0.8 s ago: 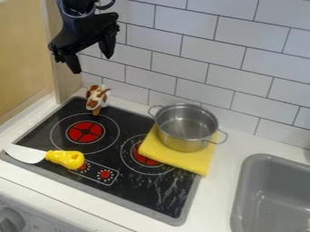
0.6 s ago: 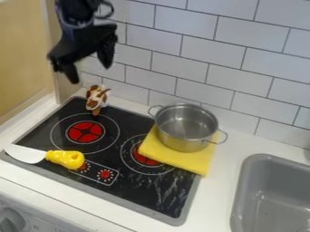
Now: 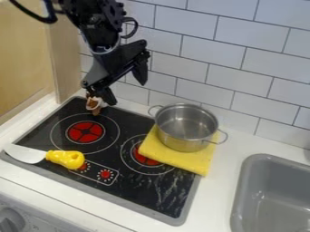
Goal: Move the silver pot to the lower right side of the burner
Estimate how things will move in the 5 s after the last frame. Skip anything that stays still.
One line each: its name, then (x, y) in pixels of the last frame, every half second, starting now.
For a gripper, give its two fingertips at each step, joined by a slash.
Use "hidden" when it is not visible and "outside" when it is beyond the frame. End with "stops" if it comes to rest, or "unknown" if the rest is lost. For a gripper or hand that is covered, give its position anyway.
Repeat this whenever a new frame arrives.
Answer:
silver pot: (186, 127) (186, 127) (186, 127) (186, 127) (185, 128) (184, 128) (184, 126) (188, 131) (196, 141) (183, 177) (179, 192)
black robot gripper: (113, 105)/(143, 85) (132, 112)/(162, 91) (138, 131)/(169, 113) (141, 143)/(172, 132) (150, 140)/(166, 133) (154, 139)/(164, 134) (156, 135)/(164, 131) (157, 138)/(165, 133) (156, 148)/(166, 143) (144, 181)/(151, 177) (139, 197)/(147, 193)

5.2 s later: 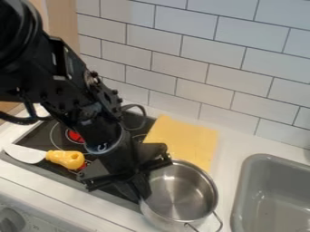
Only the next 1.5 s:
black robot gripper: (137, 201)/(146, 197) (130, 207)/(147, 202) (112, 209)/(156, 197) (120, 196)/(166, 183)

